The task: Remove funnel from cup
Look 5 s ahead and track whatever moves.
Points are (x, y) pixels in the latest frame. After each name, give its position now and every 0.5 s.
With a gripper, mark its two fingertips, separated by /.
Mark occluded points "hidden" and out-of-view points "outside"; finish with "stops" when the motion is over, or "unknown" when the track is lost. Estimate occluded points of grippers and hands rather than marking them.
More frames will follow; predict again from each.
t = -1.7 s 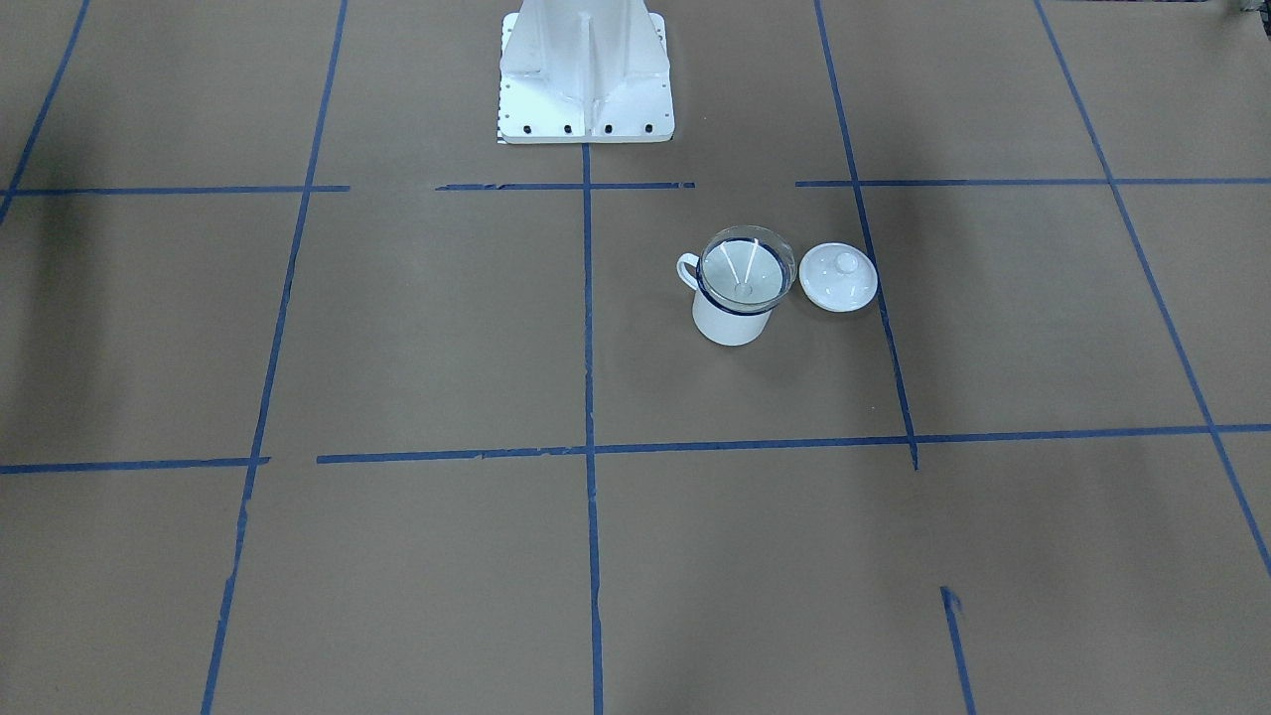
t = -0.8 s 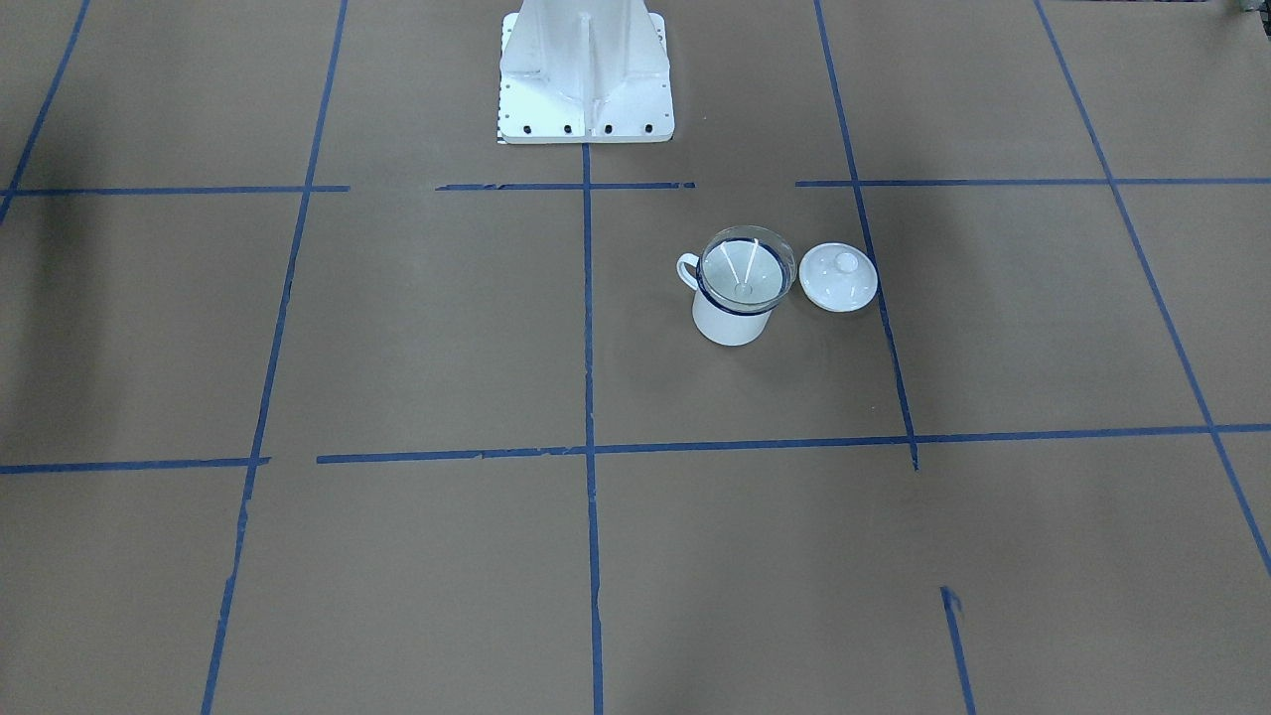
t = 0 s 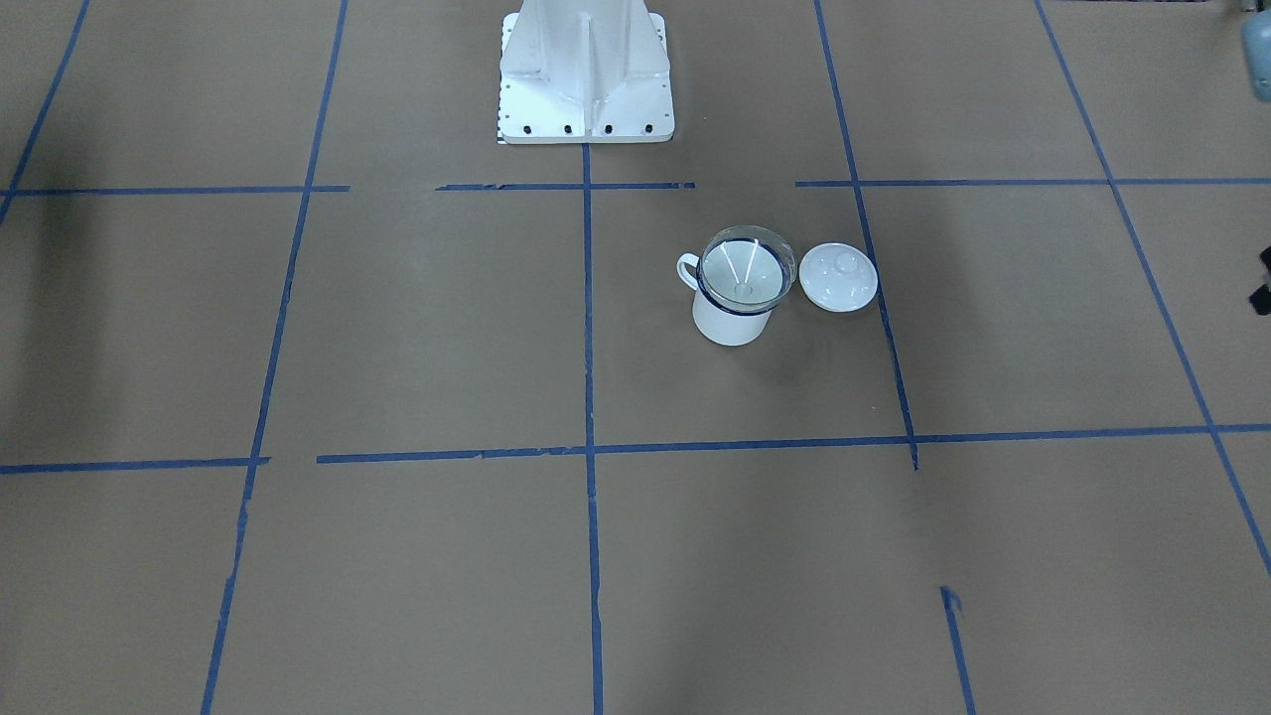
clear plastic funnel: (745, 272) (745, 272) (745, 272) (745, 272) (745, 272) (747, 260) (750, 245) (793, 317) (845, 467) (872, 576) (841, 582)
robot's left gripper: outside/(1262, 309) (1085, 317)/(1007, 316) (879, 295)/(808, 307) (767, 263)/(700, 282) (737, 268)/(686, 283) (709, 278)/(706, 279) (704, 259)/(701, 260) (772, 268)/(769, 269) (852, 448)/(850, 450) (870, 614)/(869, 617) (830, 613)/(830, 615)

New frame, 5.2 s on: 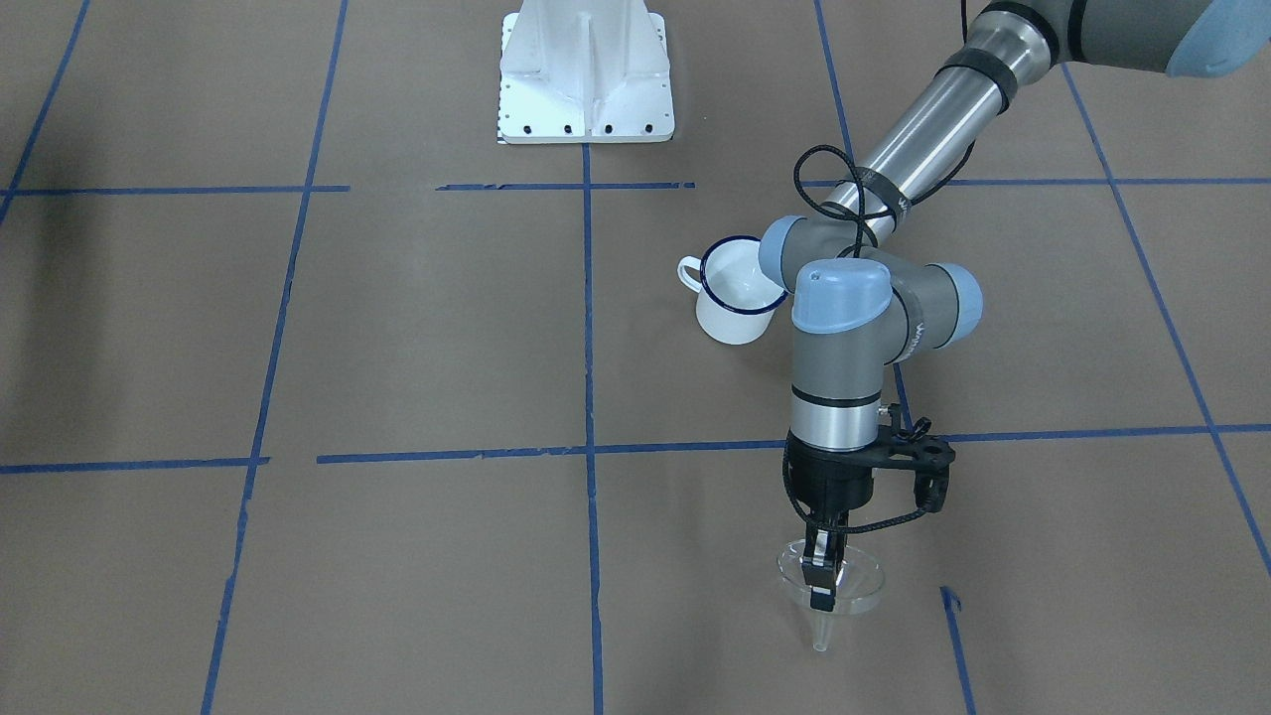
white round lid: hidden hidden hidden (838, 276) (838, 276) (838, 276) (839, 269) (841, 251) (843, 233) (831, 227) (786, 250)
robot's left gripper: (826, 608)/(825, 611) (848, 558)/(826, 594) (879, 429)/(823, 454) (956, 288)/(884, 288) (904, 258)/(839, 260) (883, 261)/(821, 266) (867, 262)/(823, 266) (854, 263)/(831, 265) (860, 237)/(836, 238) (834, 194)/(808, 196) (779, 231)/(752, 235)

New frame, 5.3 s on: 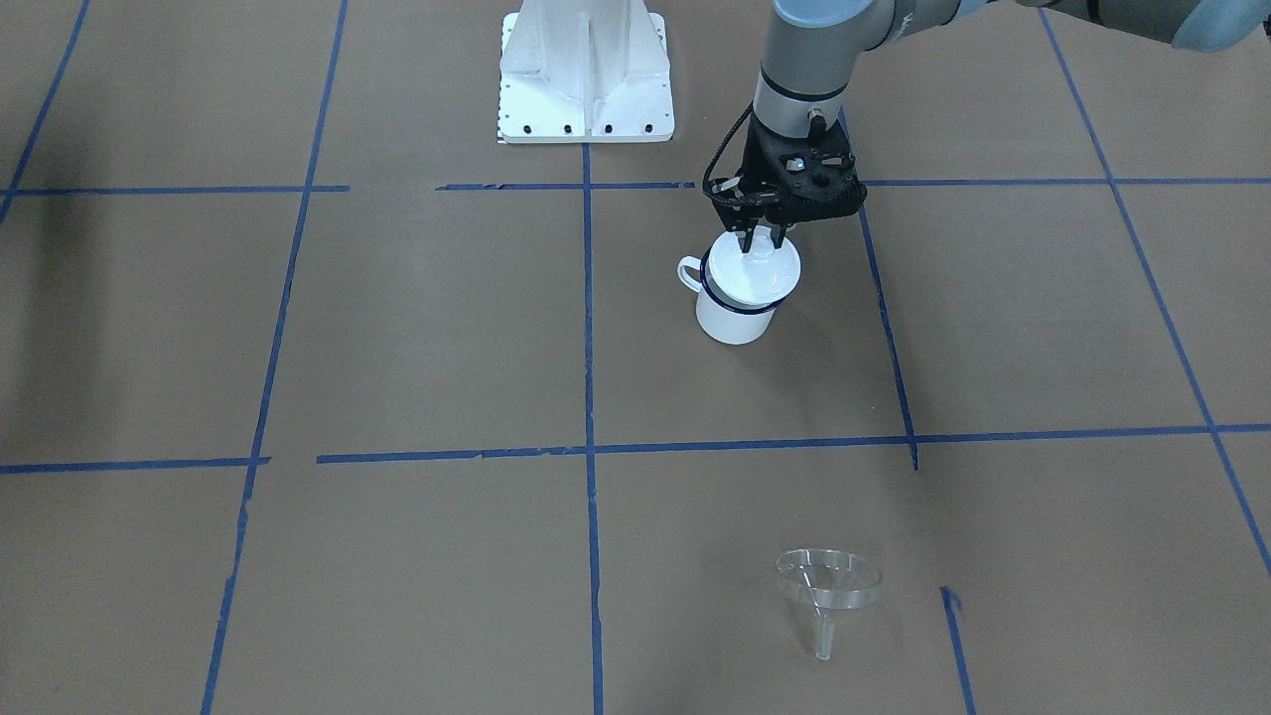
robot's left gripper: (772, 248)/(745, 252) (771, 253)/(744, 256) (765, 252)/(739, 256) (767, 254)/(741, 257) (767, 255)/(741, 258) (765, 256)/(739, 260) (801, 243)/(732, 249) (986, 268)/(905, 258) outside/(1196, 248) outside outside

